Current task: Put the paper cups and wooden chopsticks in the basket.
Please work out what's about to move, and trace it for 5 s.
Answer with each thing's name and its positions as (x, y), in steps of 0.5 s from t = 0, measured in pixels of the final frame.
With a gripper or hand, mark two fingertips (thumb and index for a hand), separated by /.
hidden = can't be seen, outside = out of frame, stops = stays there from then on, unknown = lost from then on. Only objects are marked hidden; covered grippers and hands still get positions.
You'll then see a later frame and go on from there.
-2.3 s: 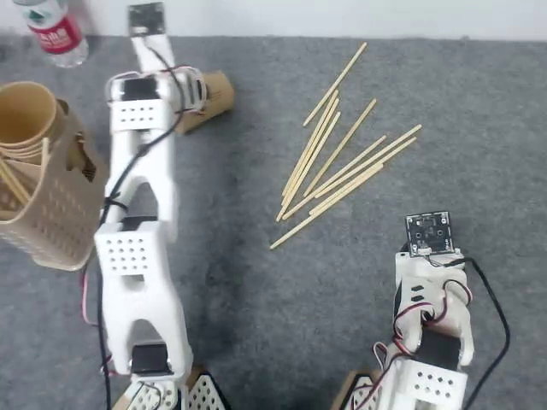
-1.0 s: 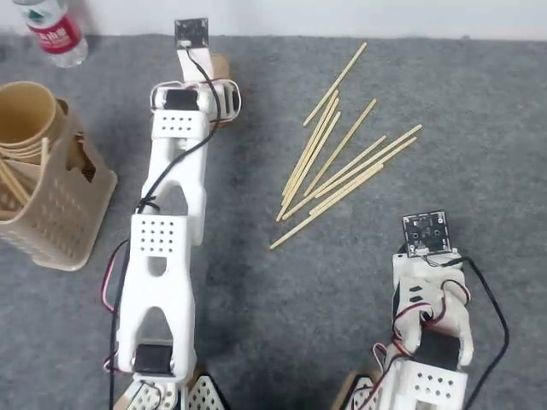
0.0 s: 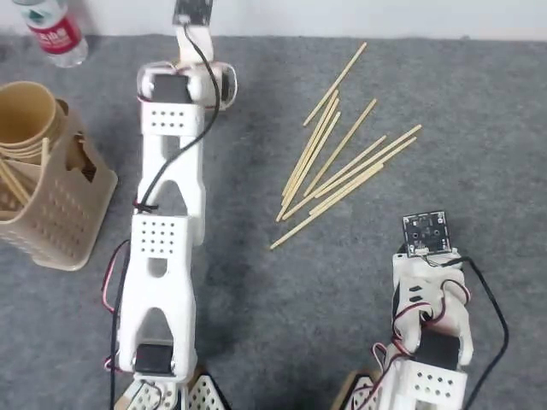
brown paper cup: (190, 81) (85, 30) (13, 115) (19, 111) (21, 107) (23, 110) (22, 115) (21, 115) (20, 116) (21, 118) hidden
left gripper: (193, 84)/(205, 84) (96, 38)/(109, 36) (10, 137)/(22, 139) (16, 129)/(28, 131) (20, 123)/(32, 125) (15, 119)/(27, 117) (2, 117)/(14, 111) (7, 121)/(24, 115) (10, 123)/(33, 117) (22, 93)/(53, 85) (61, 33)/(105, 21)

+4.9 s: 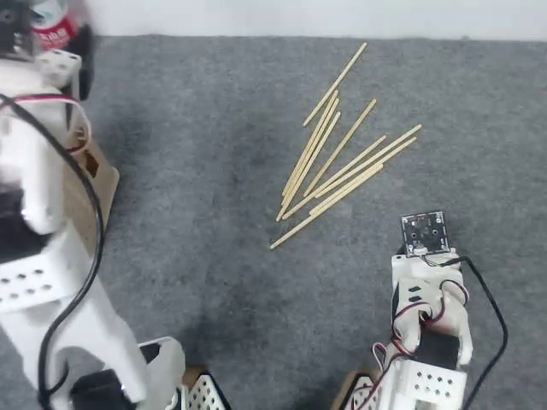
left gripper: (44, 36)/(87, 24) (128, 21)/(175, 10) (222, 85)/(256, 87) (234, 101)/(261, 104) (245, 116)/(266, 121) (244, 121)/(261, 127) (192, 103)/(215, 105) (150, 145)/(177, 144) (136, 181)/(159, 179) (129, 215)/(146, 213) (129, 227)/(142, 224)
right gripper: (403, 248)/(414, 246) (403, 248)/(414, 246) (403, 248)/(414, 246) (403, 248)/(414, 246) (403, 248)/(414, 246) (402, 247)/(412, 245) (395, 240)/(406, 238) (384, 221)/(396, 218) (366, 180)/(379, 174) (345, 134)/(360, 125) (335, 119)/(351, 111)
human hand on the right: outside outside outside outside outside outside outside outside outside (340, 408)/(366, 389) (335, 404)/(361, 371)

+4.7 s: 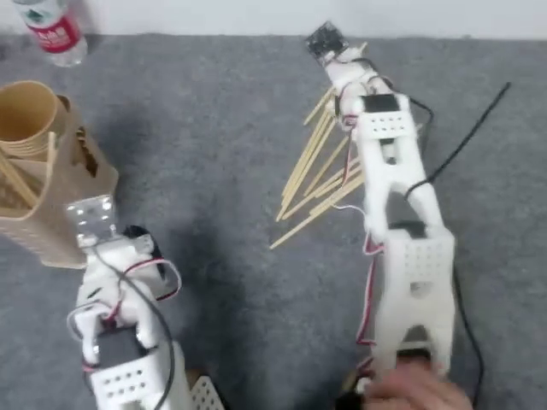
wooden chopstick: (310, 152) (310, 152) (310, 151) (309, 150) (309, 155) (309, 162) stops
left gripper: (127, 229)/(141, 226) (130, 225)/(143, 222) (132, 224)/(144, 220) (132, 224)/(144, 220) (132, 224)/(144, 220) (132, 224)/(144, 220) (132, 224)/(144, 220) (132, 224)/(144, 220) (149, 216)/(174, 211) (171, 197)/(207, 196) (197, 160)/(236, 164)
right gripper: (337, 115)/(352, 106) (334, 121)/(350, 115) (333, 125)/(350, 121) (333, 128)/(352, 126) (335, 130)/(352, 128) (337, 132)/(351, 129) (339, 135)/(353, 133) (345, 138)/(359, 138) (414, 110)/(430, 112) (432, 133)/(448, 135) (406, 204)/(420, 202)
human hand on the right: (340, 408)/(366, 389) (332, 401)/(358, 360) (330, 400)/(355, 361) (333, 403)/(355, 382) (334, 401)/(352, 383) (335, 398)/(348, 379) (336, 395)/(345, 377) outside outside outside outside

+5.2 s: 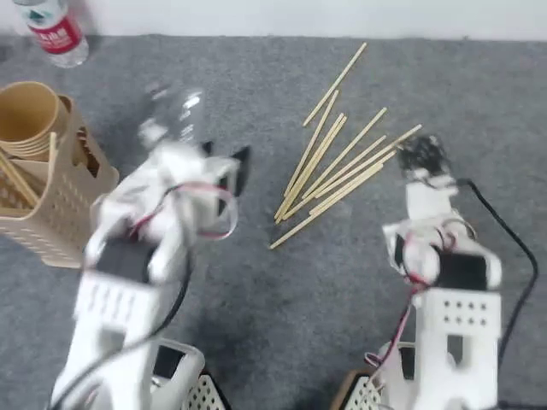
wooden chopstick: (311, 143) (311, 143) (311, 143) (311, 143) (311, 143) (311, 143) (311, 143) (311, 143) (313, 145) (317, 146) (313, 155)
left gripper: (210, 142)/(249, 146) (286, 158)/(313, 169) (282, 152)/(308, 161) (289, 156)/(310, 165) (291, 161)/(310, 169) (290, 165)/(307, 174) (286, 163)/(304, 171) (280, 151)/(298, 158) (288, 155)/(307, 163) (293, 160)/(312, 169) (286, 166)/(304, 175)
right gripper: (400, 232)/(414, 229) (402, 248)/(414, 245) (398, 248)/(410, 245) stops

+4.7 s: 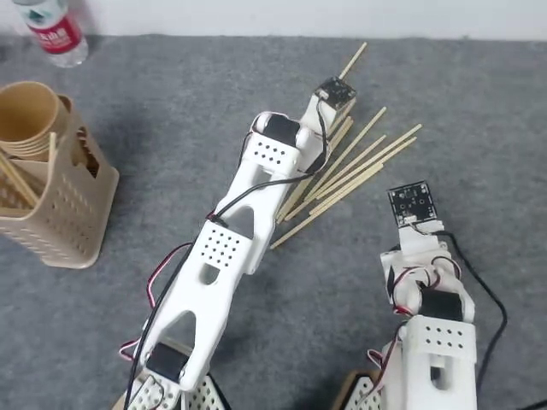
wooden chopstick: (320, 147) (309, 161) (311, 167) (308, 171) (309, 172) (311, 178) (313, 184) (316, 186) stops
wooden chopstick: (314, 167) (315, 169) (318, 171) (318, 171) (319, 171) (326, 174) (332, 176) (351, 132) (202, 103) (52, 132) (4, 168)
wooden chopstick: (315, 172) (317, 173) (320, 174) (320, 174) (321, 175) (327, 177) (334, 179) (354, 136) (207, 105) (55, 134) (7, 169)
wooden chopstick: (344, 152) (344, 152) (347, 155) (347, 155) (349, 156) (356, 161) (363, 167) stops
wooden chopstick: (335, 178) (335, 178) (335, 178) (335, 178) (336, 178) (339, 181) (343, 184) (347, 187) stops
left gripper: (292, 162)/(311, 171) (282, 168)/(299, 179) (289, 169)/(309, 181) (283, 167)/(304, 178) (294, 180)/(312, 192) (303, 185)/(315, 196) (311, 190)/(318, 200) (310, 158)/(317, 167) (176, 156)/(191, 156) (44, 148)/(51, 142) (0, 152)/(0, 144)

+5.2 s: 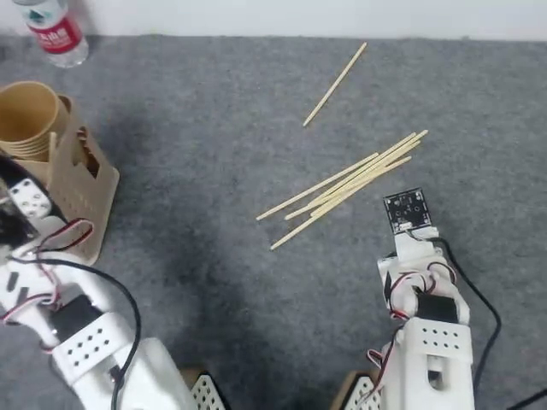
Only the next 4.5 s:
left gripper: (0, 160)/(0, 152) (0, 158)/(6, 135) (0, 149)/(0, 128) (99, 117)/(115, 106) (198, 85)/(230, 83) (209, 84)/(243, 84) (154, 135)/(184, 135) (141, 166)/(169, 164) (144, 180)/(169, 176) (148, 186)/(172, 181)
right gripper: (392, 253)/(404, 250) (386, 255)/(398, 251) (386, 255)/(398, 251) (386, 255)/(398, 252) (386, 255)/(398, 252) (388, 252)/(400, 248) (385, 220)/(398, 216) (365, 175)/(380, 169) (344, 132)/(359, 124) (331, 119)/(346, 110)
human hand on the right: outside outside outside outside outside outside outside outside (340, 405)/(352, 378) (336, 398)/(343, 368)

